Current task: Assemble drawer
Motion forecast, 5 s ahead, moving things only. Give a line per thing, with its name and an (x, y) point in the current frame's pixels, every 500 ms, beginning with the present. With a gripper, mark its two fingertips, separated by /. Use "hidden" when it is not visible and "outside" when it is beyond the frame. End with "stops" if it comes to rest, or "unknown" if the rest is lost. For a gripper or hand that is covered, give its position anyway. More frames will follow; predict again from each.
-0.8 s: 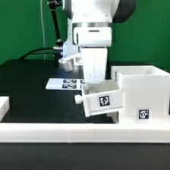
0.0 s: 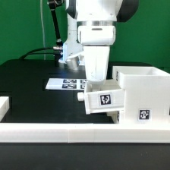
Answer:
gripper: (96, 95)/(96, 94) (95, 95)/(95, 95) (95, 96)/(95, 94) (100, 88)/(98, 84) (73, 68)/(71, 65) (57, 78)/(57, 73) (63, 93)/(62, 85) (68, 98)/(67, 89) (82, 103)/(81, 93) (90, 105)/(88, 94) (107, 105)/(104, 94)

